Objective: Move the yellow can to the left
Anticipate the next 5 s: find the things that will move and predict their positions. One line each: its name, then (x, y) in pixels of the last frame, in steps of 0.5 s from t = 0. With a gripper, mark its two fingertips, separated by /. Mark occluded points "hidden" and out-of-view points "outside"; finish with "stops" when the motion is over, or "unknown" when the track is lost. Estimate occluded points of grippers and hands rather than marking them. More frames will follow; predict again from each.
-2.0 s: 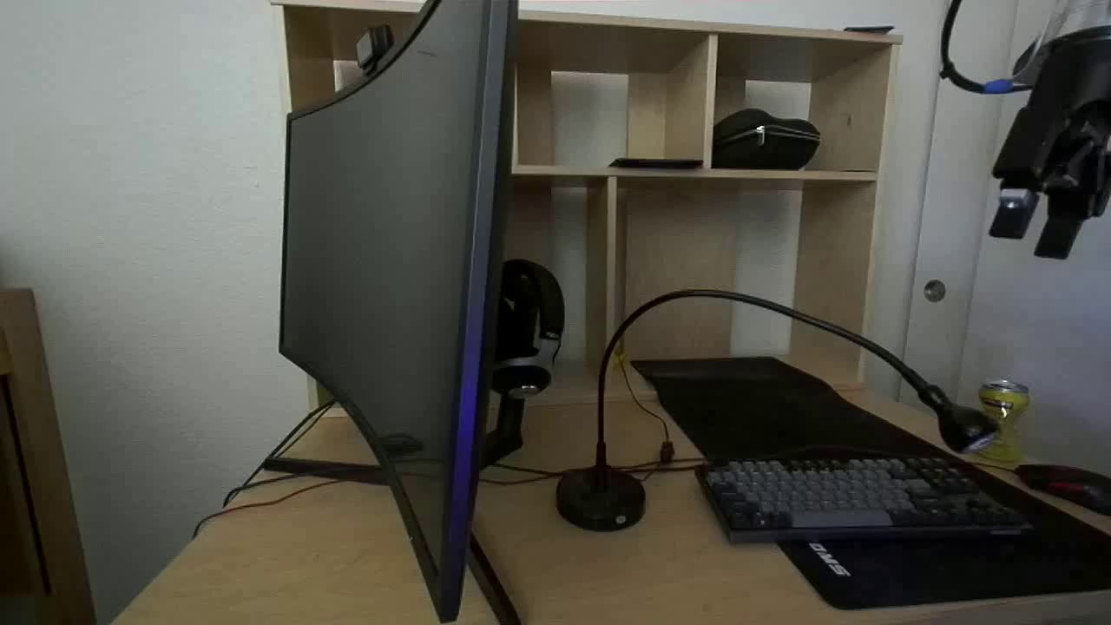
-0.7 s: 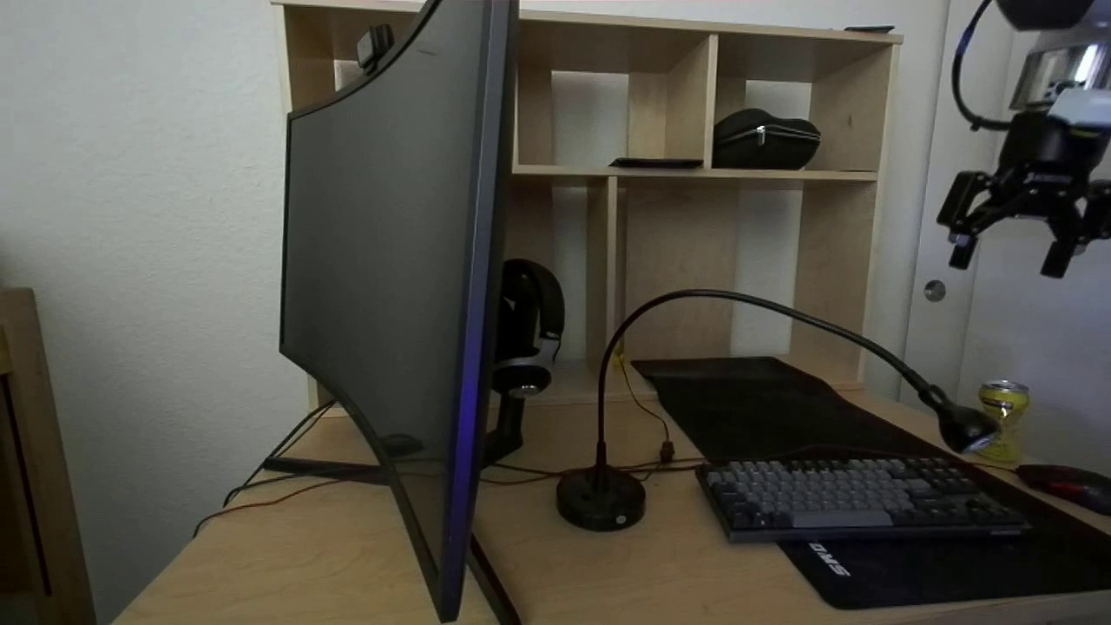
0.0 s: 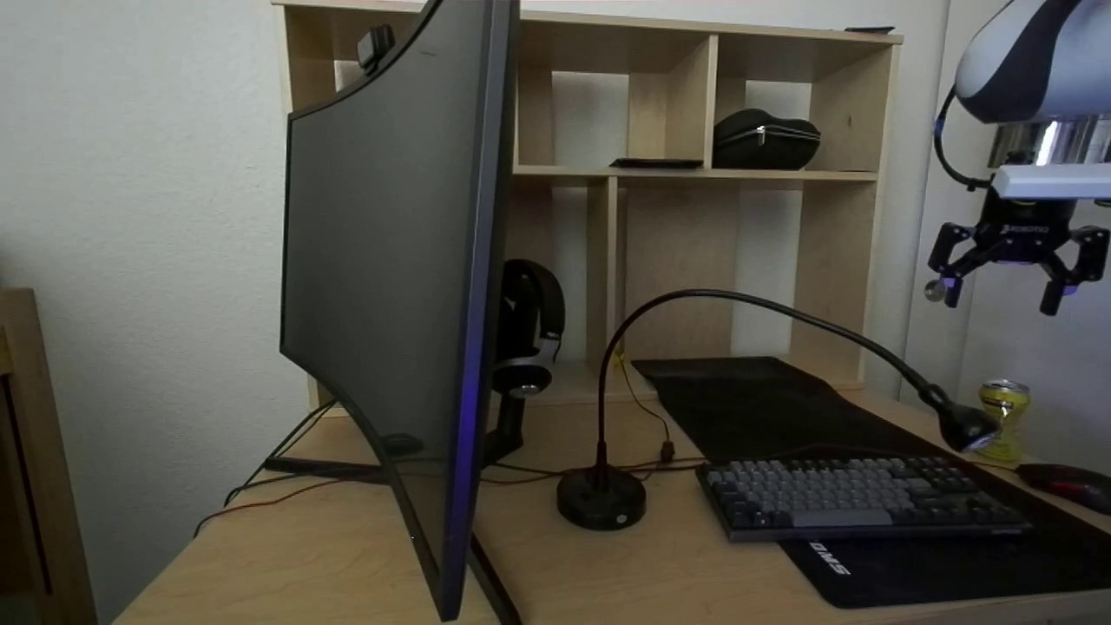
yellow can: (1000, 422) (1000, 422) (1000, 422) (1000, 422) (1000, 422) (1000, 422) (1000, 422) (998, 420) (993, 416) (920, 366) (898, 354)
gripper: (1041, 312)/(954, 306) outside/(1023, 322) outside/(1042, 338) (1066, 379)/(999, 355) (1050, 362)/(986, 339) (1052, 383)/(984, 360) (1035, 402)/(973, 377) (1027, 420)/(972, 397) (1013, 419)/(973, 401) (926, 368)/(897, 347) (915, 357)/(886, 336)

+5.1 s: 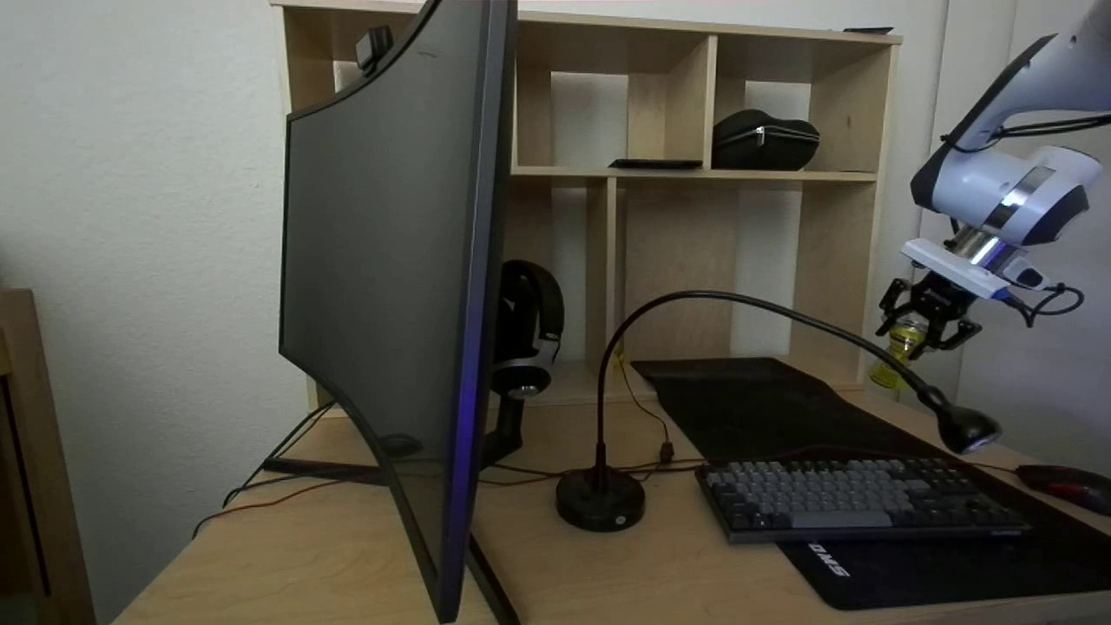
yellow can: (897, 354) (887, 349) (883, 349) (864, 352) (864, 352) (833, 356) (802, 358) (762, 353) (685, 347) (668, 356) (658, 377)
gripper: (912, 358)/(882, 337) (901, 358)/(869, 337) (899, 358)/(867, 337) (881, 360)/(854, 338) (880, 359)/(854, 337) (870, 367)/(844, 348) (811, 361)/(786, 350) (792, 361)/(767, 350) (691, 341)/(669, 326) (676, 354)/(655, 346) (632, 385)/(611, 385)

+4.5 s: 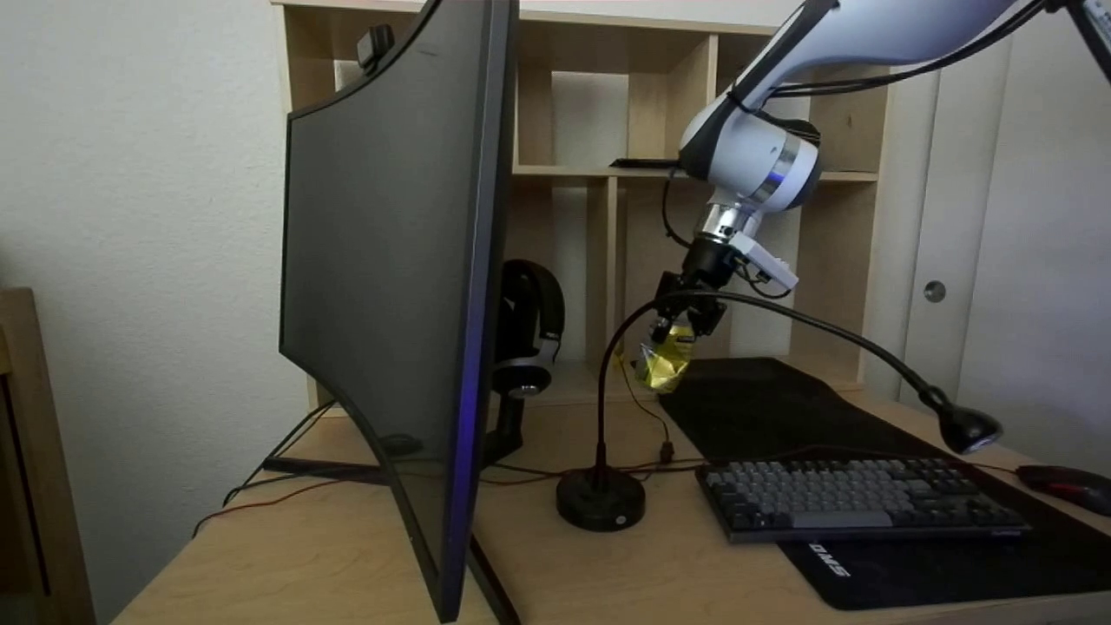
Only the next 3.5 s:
yellow can: (668, 354) (659, 376) (649, 397) (643, 412) stops
gripper: (681, 352)/(660, 343) (632, 385)/(611, 385) (645, 401)/(624, 404) (653, 403)/(632, 408) (655, 406)/(634, 411) (658, 407)/(636, 413) (666, 403)/(636, 412) (671, 404)/(640, 414)

